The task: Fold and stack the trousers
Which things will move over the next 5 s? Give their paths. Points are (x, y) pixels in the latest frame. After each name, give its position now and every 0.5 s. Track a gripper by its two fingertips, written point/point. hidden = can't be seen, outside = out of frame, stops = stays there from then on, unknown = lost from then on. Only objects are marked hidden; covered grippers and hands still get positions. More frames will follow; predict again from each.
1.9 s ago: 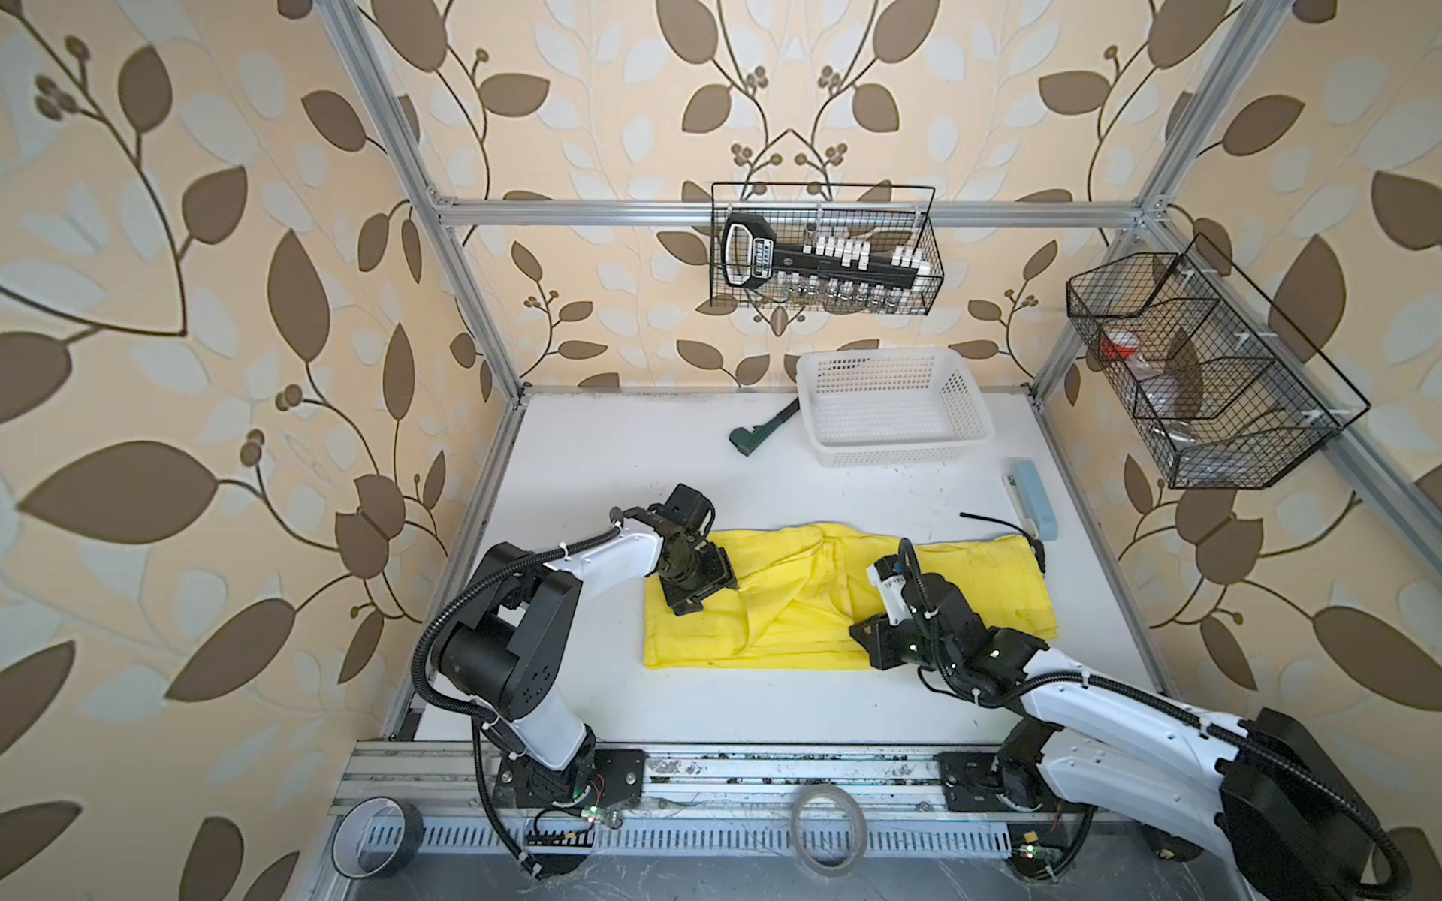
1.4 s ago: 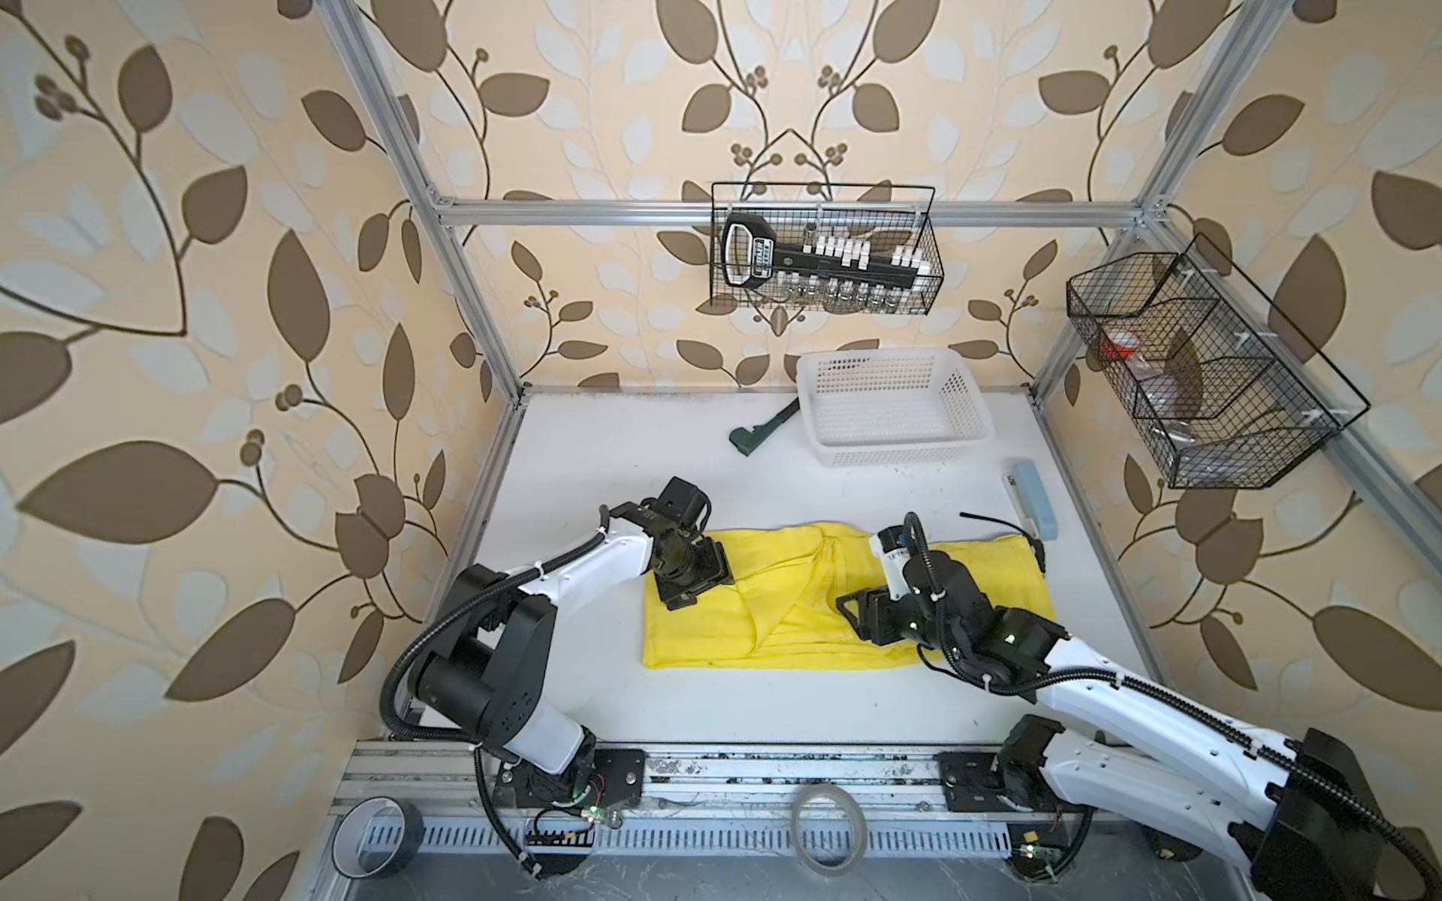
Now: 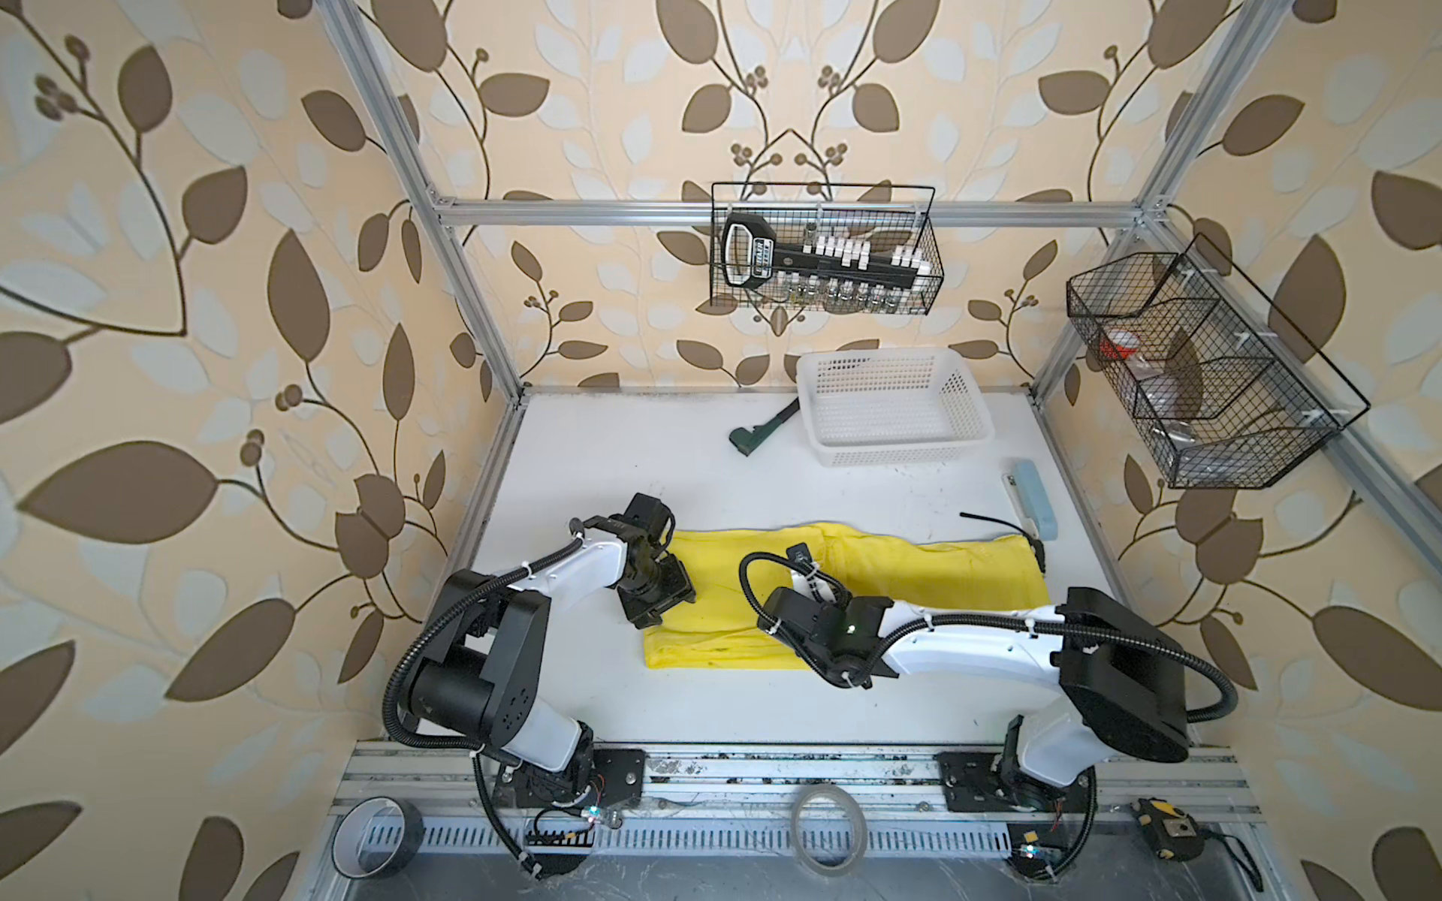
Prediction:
yellow trousers: (838, 599) (838, 599) (838, 599) (838, 599) (838, 598) (799, 590) (749, 581) (745, 579) (781, 592) (797, 600) (796, 592)
left gripper: (644, 628)/(694, 604) (639, 627)/(690, 602) (614, 620)/(670, 592) (616, 625)/(667, 601) (623, 617)/(664, 602) (591, 578)/(629, 566) (567, 545)/(606, 532) (617, 536)/(656, 526) (741, 560)/(780, 555) (820, 583)/(860, 579) (841, 595)/(879, 586)
right gripper: (759, 617)/(777, 637) (816, 619)/(835, 648) (804, 597)/(816, 631) (804, 596)/(813, 632) (803, 603)/(814, 637) (842, 578)/(854, 610) (882, 576)/(889, 608) (892, 591)/(895, 624) stops

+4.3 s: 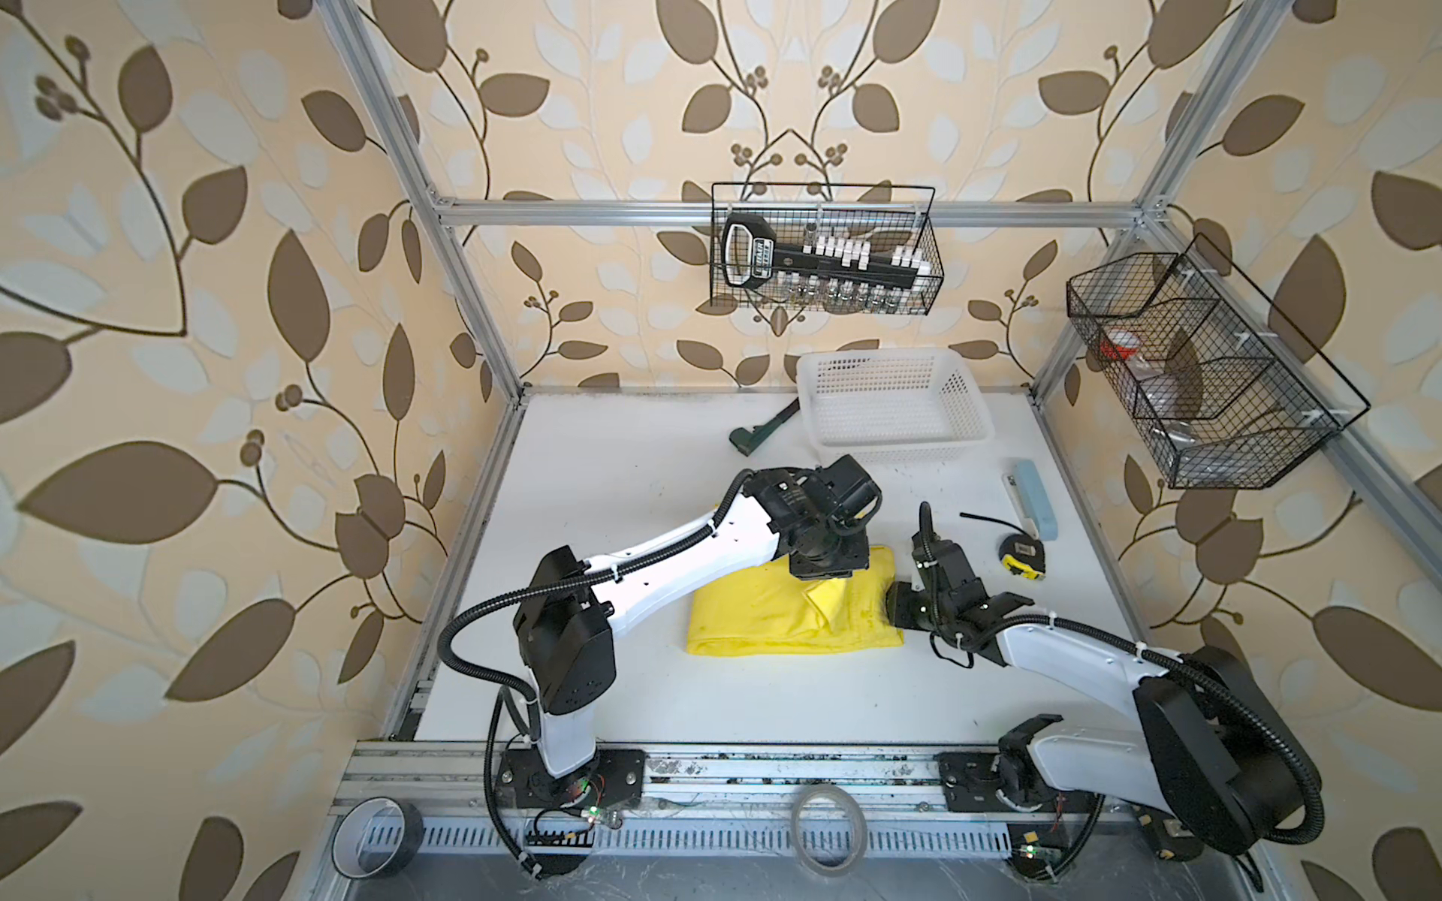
yellow trousers: (798, 604) (796, 595) (797, 590) (802, 588) (804, 587) (804, 586) (804, 585) (789, 583) (730, 584) (713, 586) (716, 586)
left gripper: (811, 579)/(852, 577) (832, 590)/(871, 584) (824, 591)/(867, 580) (773, 576)/(827, 562) (729, 559)/(783, 543) (726, 564)/(775, 551) (717, 584)/(771, 573) (690, 617)/(740, 605) (637, 577)/(688, 563) (660, 575)/(721, 570) (704, 615)/(768, 611)
right gripper: (888, 590)/(890, 622) (886, 593)/(893, 623) (880, 592)/(893, 622) (866, 584)/(889, 617) (858, 601)/(883, 634) (862, 608)/(884, 642) (851, 563)/(869, 594) (836, 567)/(855, 599) (778, 597)/(802, 627) (803, 573)/(829, 608) (863, 558)/(888, 598)

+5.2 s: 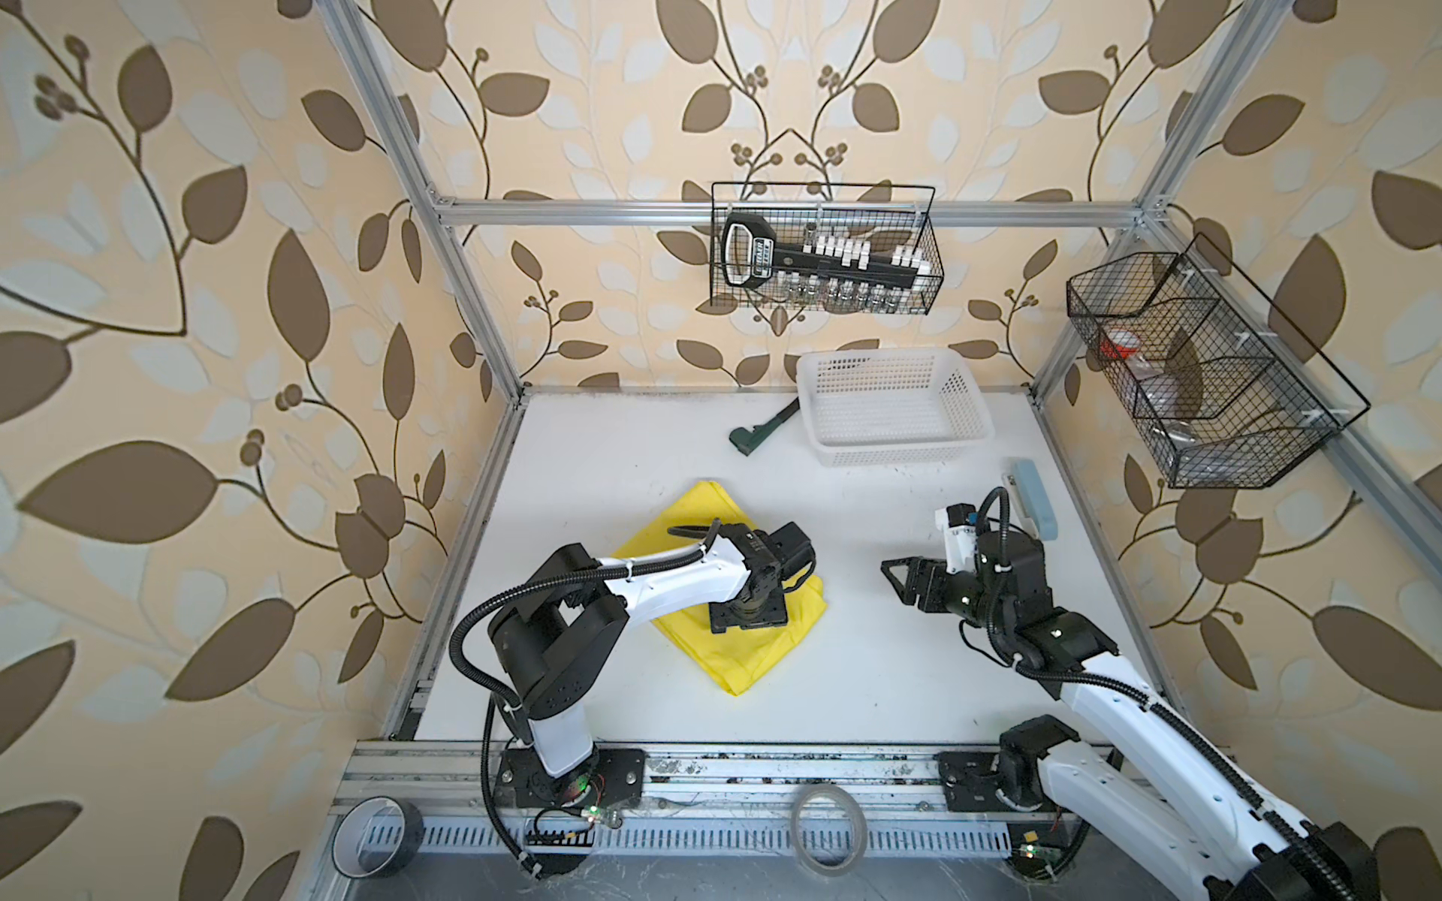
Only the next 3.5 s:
yellow trousers: (717, 586) (668, 519) (625, 461) (611, 441) stops
left gripper: (719, 633)/(780, 626) (676, 555)/(729, 540) (639, 487)/(686, 465) (629, 458)/(675, 439) (629, 449)/(682, 425) (641, 510)/(663, 478) (647, 554)/(647, 518) (644, 556)/(644, 520)
right gripper: (881, 563)/(906, 604) (881, 568)/(906, 607) (880, 573)/(905, 610) (880, 569)/(904, 605) (895, 542)/(917, 580) (922, 528)/(931, 563) stops

